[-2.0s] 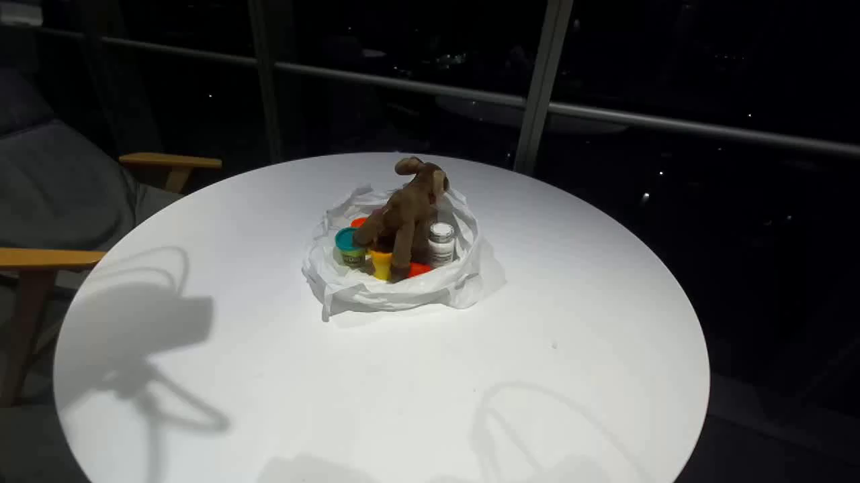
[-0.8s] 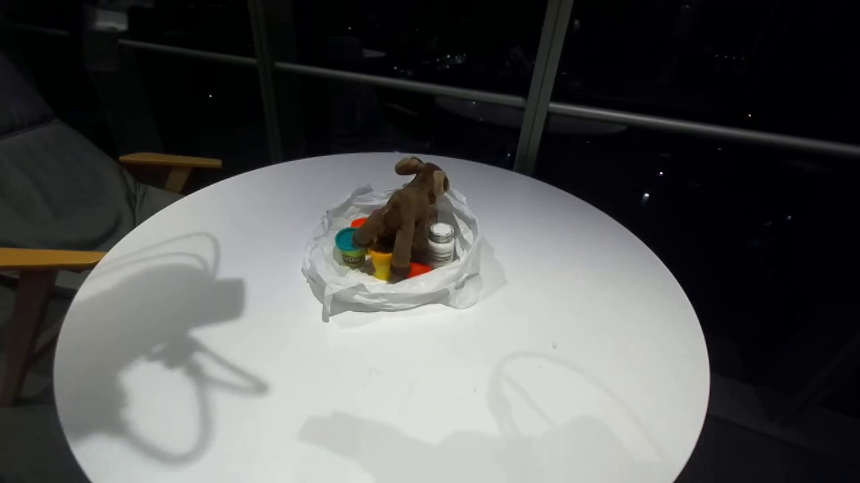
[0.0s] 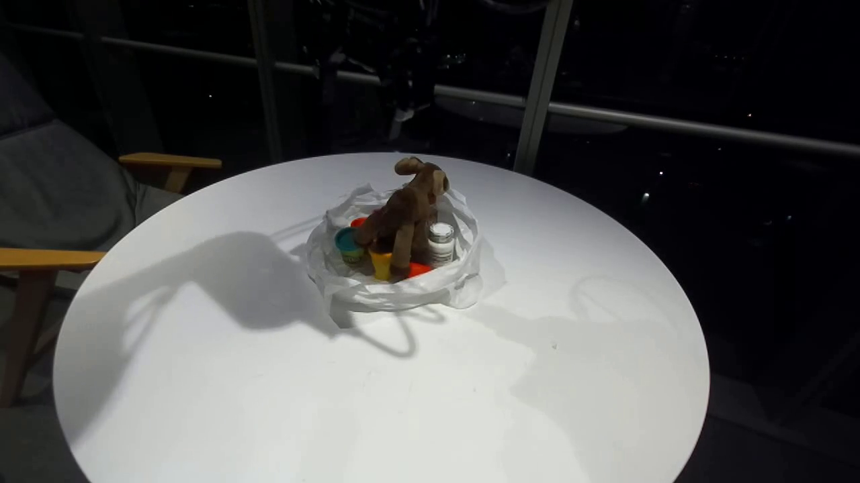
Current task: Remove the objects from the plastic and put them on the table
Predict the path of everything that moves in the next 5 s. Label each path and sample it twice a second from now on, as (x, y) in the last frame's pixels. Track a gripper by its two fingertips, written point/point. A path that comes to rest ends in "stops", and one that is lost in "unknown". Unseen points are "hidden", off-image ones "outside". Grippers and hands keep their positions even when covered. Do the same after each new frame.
brown plush moose: (407, 215) (407, 215) (407, 215) (415, 189) (428, 147) (441, 105) (516, 107) (561, 123) (542, 210) (541, 260) (543, 266)
gripper: (393, 138)/(332, 107) (423, 178)/(372, 148) (425, 211)/(379, 181) (421, 216)/(392, 196) (411, 191)/(406, 188) (439, 101)/(435, 98) (536, 84)/(532, 81) (576, 112)/(573, 109) (570, 138)/(557, 122) (560, 127)/(532, 92) (496, 75)/(466, 46)

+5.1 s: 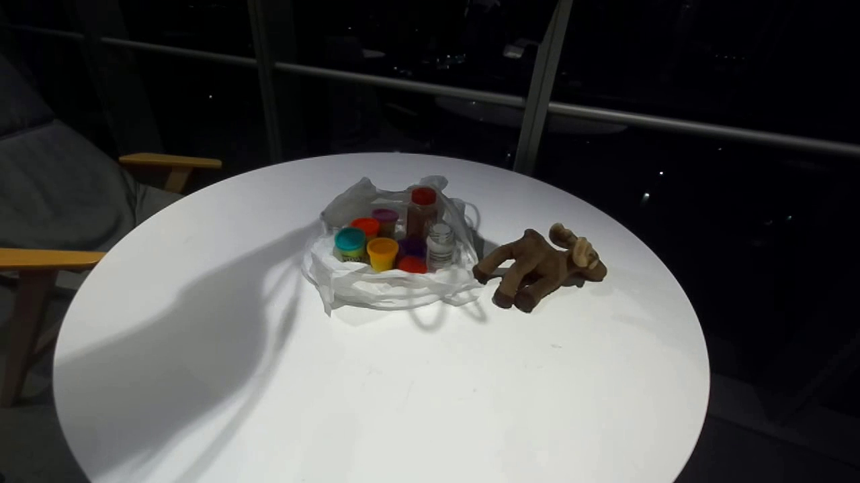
white pill bottle: (441, 247) (441, 247) (441, 247) (441, 247) (441, 247) (441, 247) (441, 247) (442, 248) (448, 245) (472, 233) (519, 227)
gripper: (501, 78)/(470, 49) (500, 89)/(471, 60) (489, 170)/(456, 145) (481, 205)/(443, 181) (485, 221)/(445, 197) (475, 238)/(435, 214) (469, 248)/(429, 224) (454, 253)/(432, 239) (455, 251)/(435, 240) (475, 214)/(458, 203) (524, 225)/(506, 213)

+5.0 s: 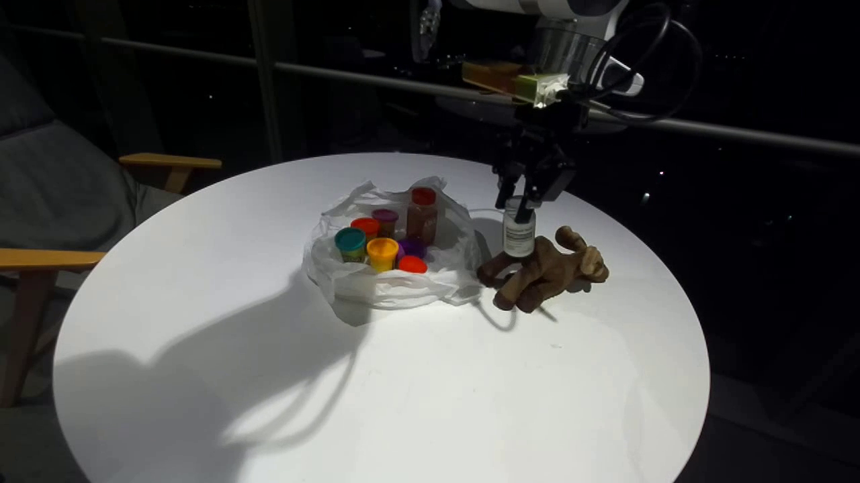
white pill bottle: (519, 227) (530, 279) (523, 317) (524, 326) stops
gripper: (524, 225)/(506, 213) (537, 279)/(517, 263) (529, 316)/(509, 297) (549, 310)/(509, 275) (504, 259)/(463, 236) (479, 234)/(435, 226) (470, 218)/(426, 213) (442, 211)/(399, 201) (425, 213)/(383, 197) (434, 216)/(394, 200) (437, 211)/(407, 198)

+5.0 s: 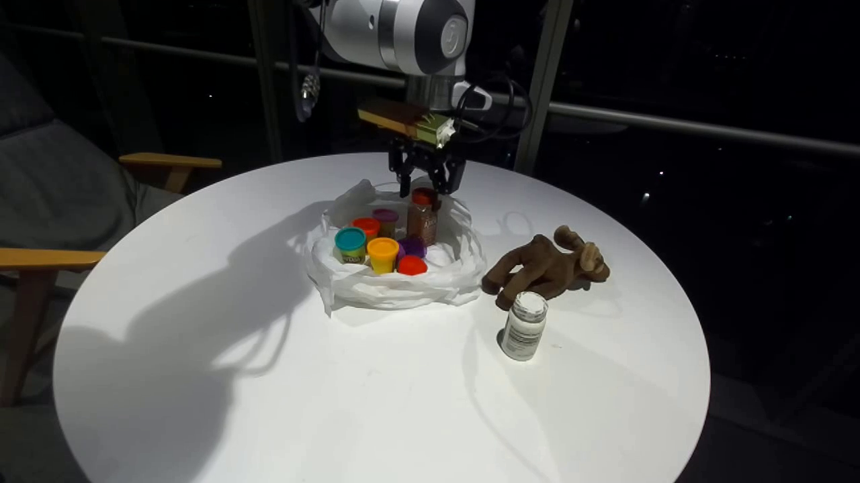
spice jar with red lid: (422, 217) (421, 200) (421, 182) (438, 177) (456, 222) (463, 283) (465, 305) stops
gripper: (437, 211)/(407, 198) (436, 209)/(416, 200) (433, 177)/(414, 168) (452, 159)/(434, 149) (473, 208)/(453, 194) (480, 277)/(458, 259) (484, 297)/(461, 277) (494, 286)/(454, 254) (469, 239)/(426, 212) (450, 235)/(404, 221) (430, 231)/(386, 218)

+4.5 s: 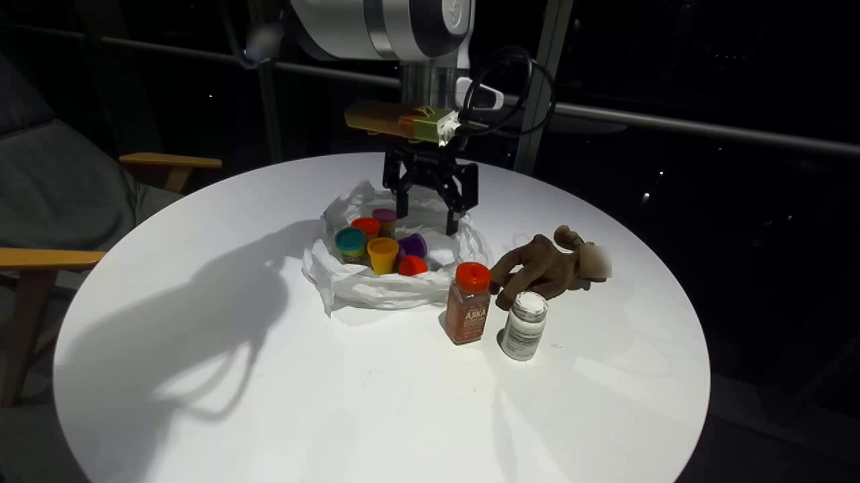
gripper: (452, 234)/(405, 219) (431, 232)/(387, 219) (428, 226)/(386, 212) (428, 227)/(385, 213) (415, 223)/(373, 210) (402, 224)/(360, 213) (414, 226)/(375, 218) (404, 221)/(384, 217) (408, 220)/(372, 215) (402, 229)/(366, 225) (399, 224)/(376, 221)

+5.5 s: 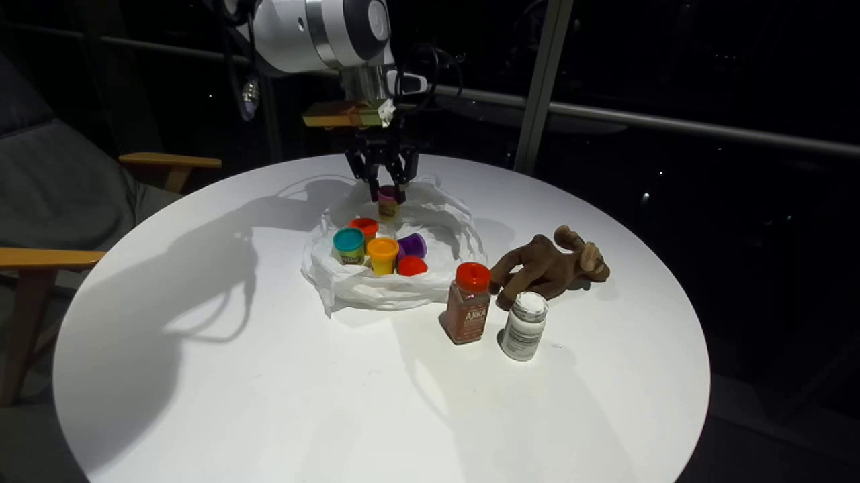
Play-Doh tub with pink lid: (388, 201) (379, 203) (372, 212) (378, 271) (382, 288) (387, 297) (391, 314) stops
gripper: (401, 204)/(379, 202) (397, 156)/(373, 159) (385, 212)/(358, 214) (393, 276)/(365, 276) (399, 289)/(370, 288) (404, 296)/(373, 293) (410, 313)/(376, 309) (411, 239)/(358, 239) (385, 204)/(335, 211) (400, 220)/(352, 223) (399, 223)/(352, 221)

